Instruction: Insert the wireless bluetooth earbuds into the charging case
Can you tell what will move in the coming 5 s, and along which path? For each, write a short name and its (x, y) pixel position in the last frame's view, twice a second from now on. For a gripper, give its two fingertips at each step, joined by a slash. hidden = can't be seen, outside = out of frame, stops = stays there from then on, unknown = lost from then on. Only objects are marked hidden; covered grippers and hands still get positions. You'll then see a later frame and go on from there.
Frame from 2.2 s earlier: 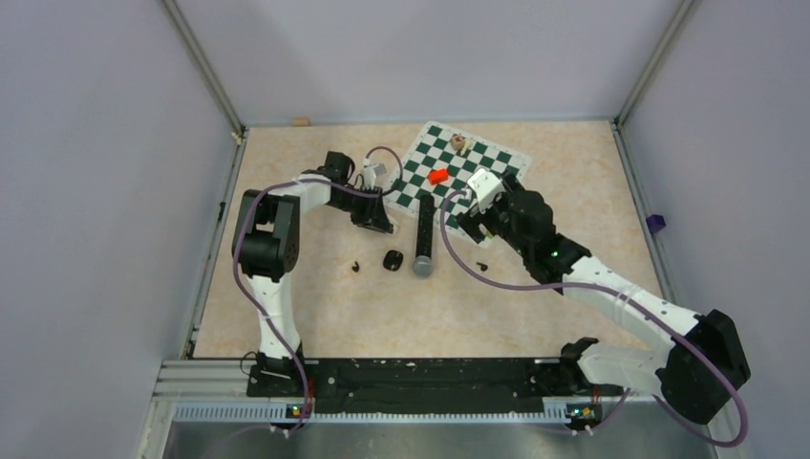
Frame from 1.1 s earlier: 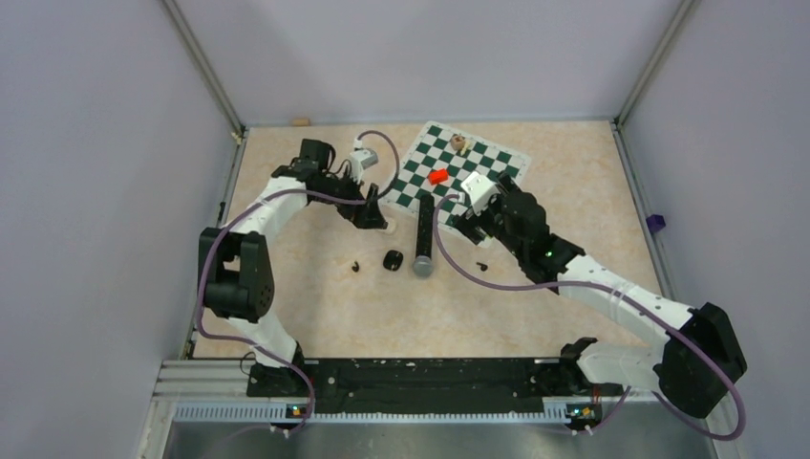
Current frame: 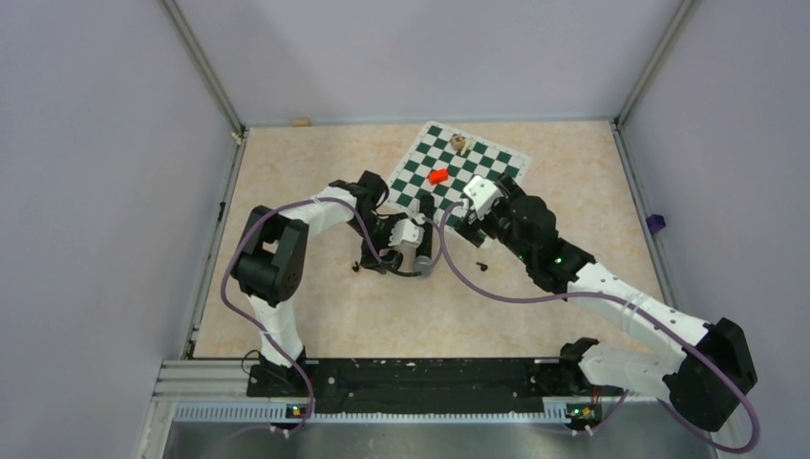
black charging case: (392, 260) (392, 260) (395, 265) (397, 271) (400, 276) (404, 283) (404, 283) (403, 284) (401, 279) stops
robot's left gripper: (391, 246)/(385, 273) (395, 250)/(389, 269) (393, 255)/(388, 272) (397, 260)/(389, 277) (402, 274)/(393, 289) (407, 281)/(397, 295) (406, 281)/(397, 295) (407, 282)/(397, 296) (403, 277)/(394, 292) stops
robot's right gripper: (463, 216)/(492, 185) (463, 216)/(491, 185) (466, 222)/(491, 186) (462, 267)/(455, 219) (430, 291)/(424, 251) (414, 291)/(409, 255) (408, 288)/(405, 267) (404, 292)/(401, 275) (406, 290)/(402, 272) (402, 287)/(398, 269) (399, 284)/(397, 266)

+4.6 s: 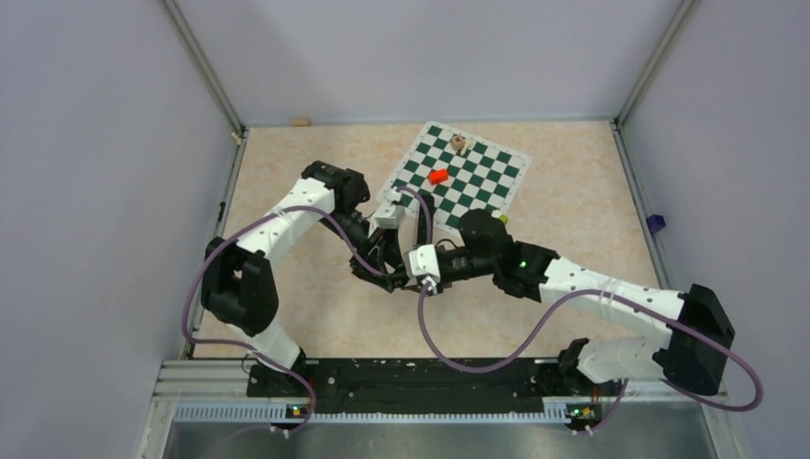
black charging case: (400, 278) (399, 278) (401, 277) (400, 277) (397, 279) (358, 307) (328, 311) stops
robot's left gripper: (403, 274)/(394, 290) (403, 273)/(394, 289) (405, 273)/(395, 289) (405, 274)/(395, 290) (405, 274)/(394, 292) (407, 268)/(390, 295) (366, 233)/(365, 265) (339, 228)/(348, 260) (319, 270)/(330, 297) (328, 296)/(338, 324) (326, 296)/(336, 323)
robot's right gripper: (400, 287)/(397, 269) (400, 284)/(397, 266) (413, 284)/(407, 250) (406, 285)/(400, 259) (403, 289)/(396, 266) (403, 283)/(399, 262) (409, 289)/(403, 256) (411, 269)/(411, 268) (412, 272)/(410, 247) stops

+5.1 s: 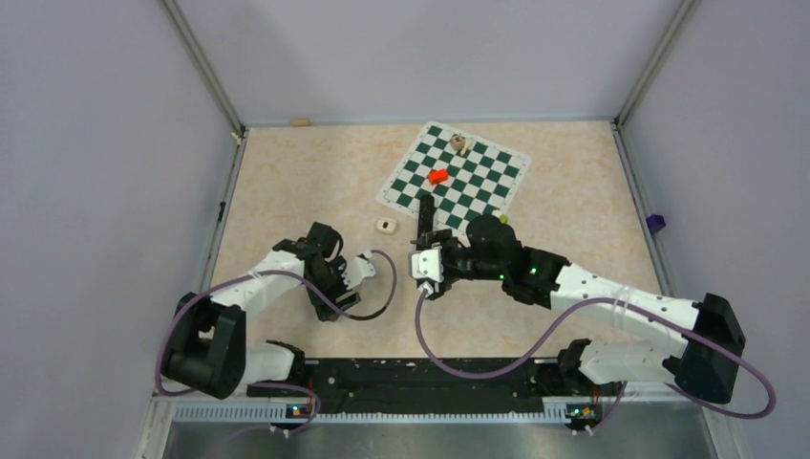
black charging case: (328, 311) (345, 298) (386, 269) (393, 281) (393, 287) (401, 270) (408, 256) stops
robot's left gripper: (326, 296)/(334, 319) (347, 286)/(351, 303) (403, 269)/(397, 283) (405, 280)/(398, 293) (400, 286)/(392, 299) (384, 243)/(375, 278) (380, 212)/(385, 252) (392, 233)/(394, 271) (401, 246)/(401, 273) (402, 256)/(402, 269) (403, 257)/(403, 265)
robot's right gripper: (413, 273)/(411, 242) (418, 288)/(411, 258) (419, 306)/(408, 281) (397, 293)/(393, 278) (391, 289)/(390, 285) (400, 291)/(399, 285) (417, 250)/(417, 244) (412, 256)/(412, 250) stops

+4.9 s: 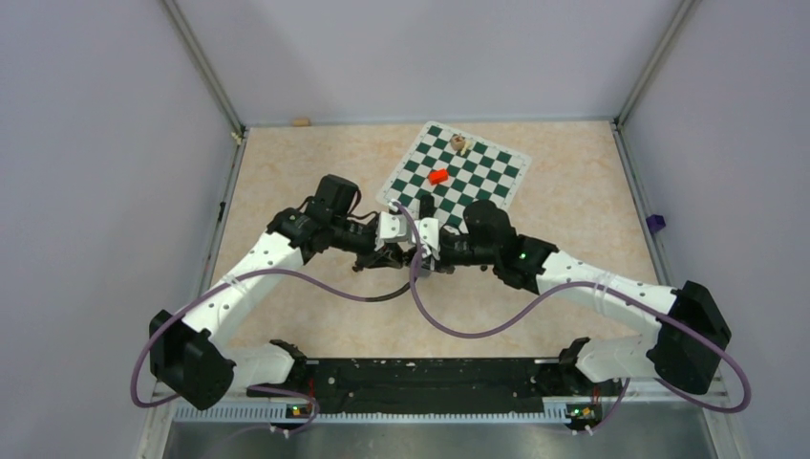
robot's right gripper: (407, 259)/(408, 253) (412, 263)/(413, 248) (412, 261)/(412, 258) (411, 257)/(411, 255) (410, 258)/(410, 256) (407, 257)/(407, 255) (407, 257)/(408, 243) (412, 245)/(417, 220) (421, 233)/(428, 207) (410, 259)/(412, 236) (404, 253)/(404, 252)

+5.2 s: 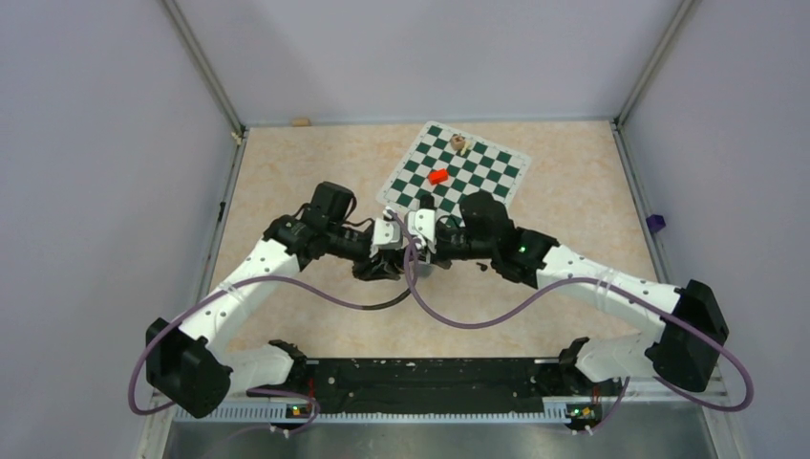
black charging case: (397, 261) (399, 254) (399, 249) (399, 249) (397, 246) (399, 246) (398, 249) (397, 254) (402, 245) stops
robot's left gripper: (401, 262)/(400, 278) (400, 249)/(399, 279) (401, 250)/(401, 276) (403, 256)/(402, 271) (402, 245)/(402, 278) (402, 251)/(402, 268) (402, 253)/(402, 264) (399, 260)/(398, 271) (405, 250)/(405, 260) stops
robot's right gripper: (404, 253)/(404, 251) (407, 243)/(407, 241) (406, 237)/(406, 235) (405, 237)/(406, 235) (405, 236)/(406, 235) (406, 236)/(406, 235) (406, 236)/(406, 234) (436, 225)/(452, 183) (470, 243)/(479, 214) (490, 251)/(500, 233) (485, 255)/(497, 243)

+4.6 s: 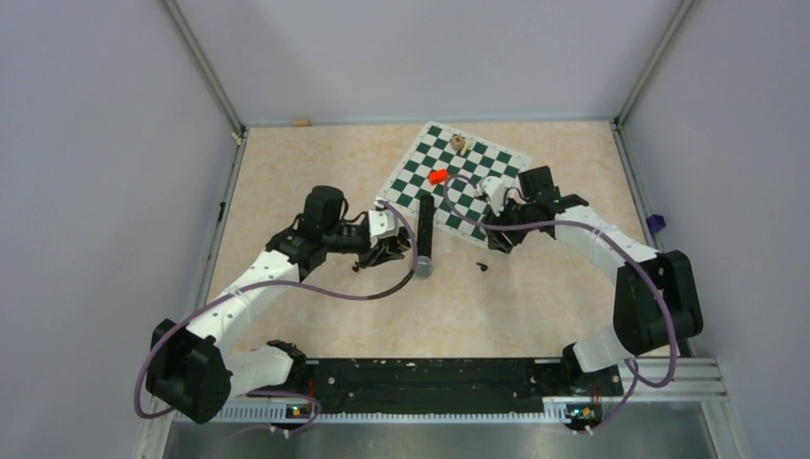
robot's right gripper: (489, 245)/(499, 230) (484, 257)/(496, 245) (481, 259)/(490, 249) (480, 263)/(489, 253) (473, 276)/(480, 266) (481, 267)/(488, 256) (483, 269)/(490, 258) (485, 264)/(492, 254) (479, 274)/(485, 263) (480, 274)/(486, 263) (489, 276)/(495, 264)

